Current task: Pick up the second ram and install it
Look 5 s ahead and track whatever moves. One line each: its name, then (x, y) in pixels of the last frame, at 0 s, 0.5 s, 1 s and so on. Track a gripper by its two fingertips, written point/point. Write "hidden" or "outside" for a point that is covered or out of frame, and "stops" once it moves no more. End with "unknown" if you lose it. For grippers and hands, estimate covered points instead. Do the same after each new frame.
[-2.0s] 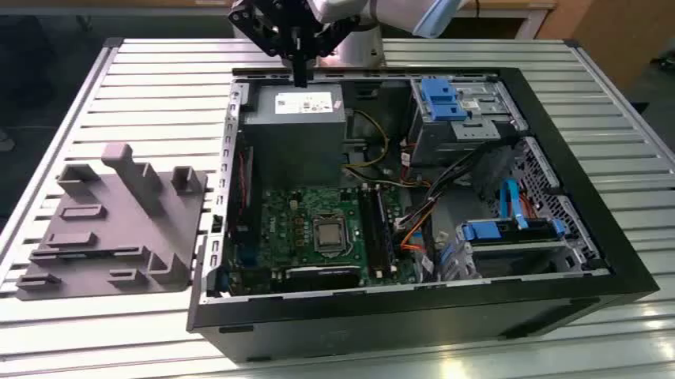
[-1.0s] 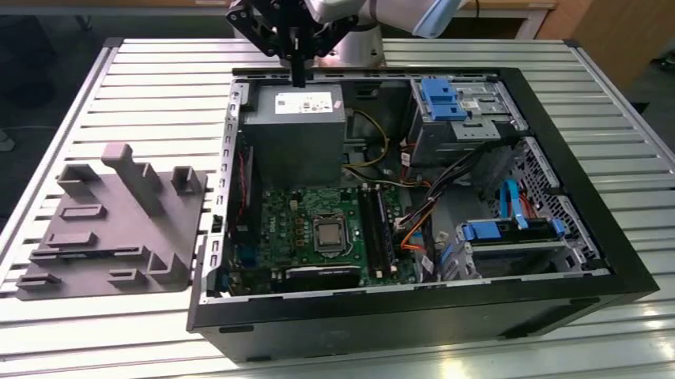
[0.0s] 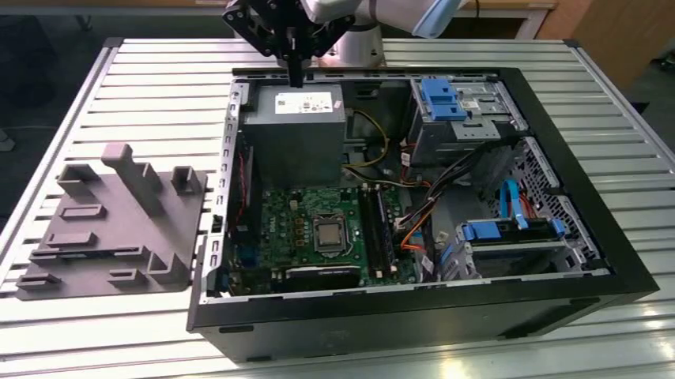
black robot gripper: (293, 86)/(299, 86) (291, 86)/(298, 86) (289, 86)/(296, 86) (287, 86)/(294, 86) (285, 86)/(292, 86) (284, 86)/(290, 86) (282, 86)/(288, 86) (280, 86)/(286, 86) stops

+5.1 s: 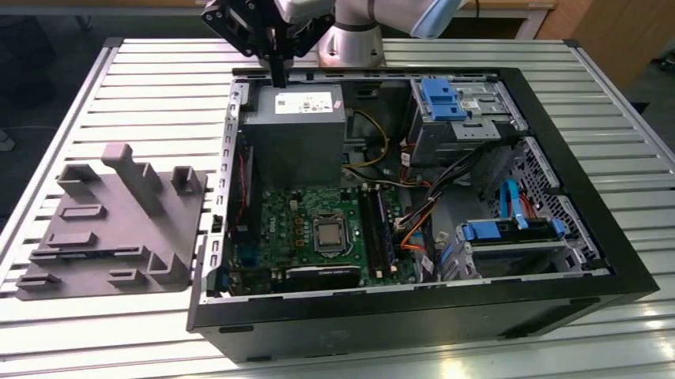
black robot gripper: (276, 86)/(283, 86) (274, 86)/(280, 86) (272, 86)/(279, 86) (271, 86)/(277, 86) (270, 86)/(276, 86) (269, 86)/(275, 86) (267, 86)/(274, 86) stops

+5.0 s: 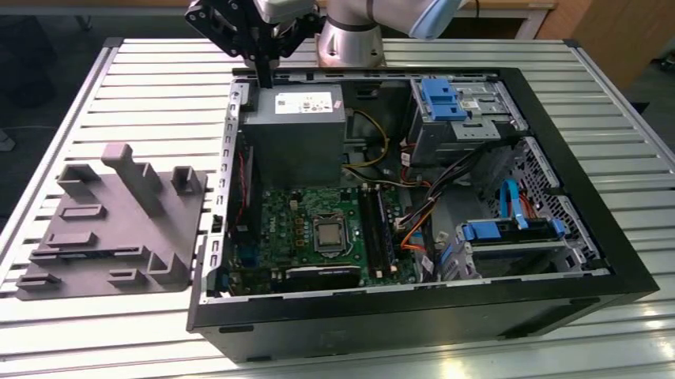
black robot gripper: (263, 86)/(269, 86) (262, 87)/(268, 87) (260, 87)/(266, 87) (258, 87)/(264, 87) (257, 87)/(264, 87) (256, 87)/(262, 87) (255, 87)/(261, 87) (253, 87)/(259, 87) stops

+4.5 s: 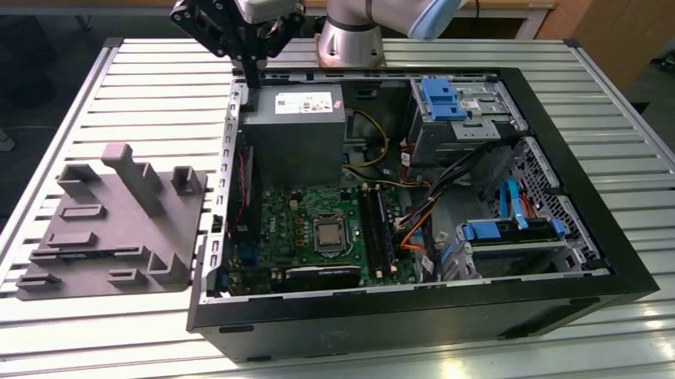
black robot gripper: (251, 87)/(257, 87) (249, 87)/(255, 87) (247, 87)/(254, 87) (246, 87)/(252, 87) (244, 87)/(250, 87) (241, 87)/(248, 87) (239, 87)/(245, 87) (237, 87)/(243, 87) (234, 87)/(241, 87) stops

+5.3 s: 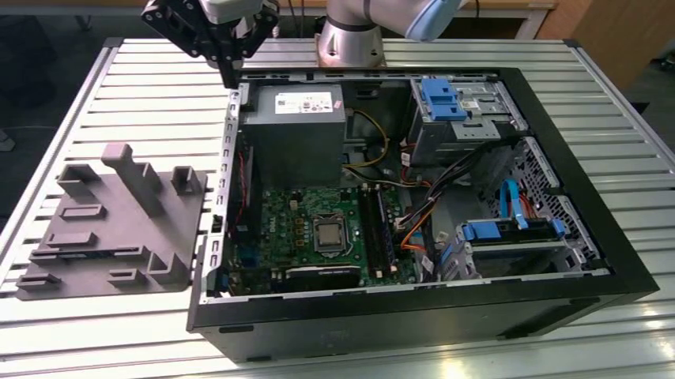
black robot gripper: (228, 87)/(234, 87) (225, 87)/(232, 87) (223, 87)/(229, 87) (220, 87)/(227, 87) (217, 88)/(224, 88) (215, 88)/(221, 88) (212, 88)/(219, 88) (210, 88)/(216, 88) stops

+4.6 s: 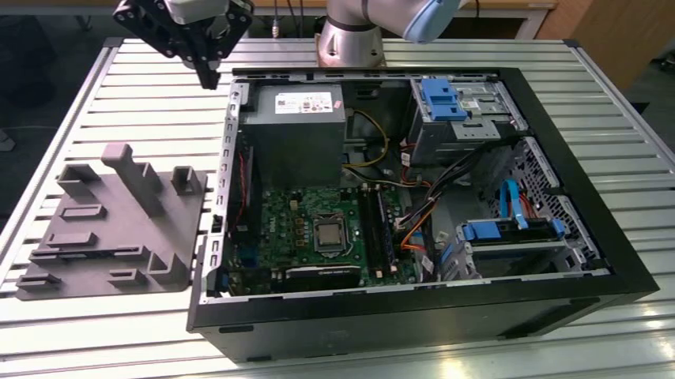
black robot gripper: (207, 88)/(213, 88) (205, 88)/(211, 88) (202, 88)/(209, 88) (200, 88)/(207, 88) (198, 88)/(204, 88) (196, 88)/(202, 88) (193, 88)/(200, 88) (191, 88)/(197, 88) (188, 88)/(195, 88) stops

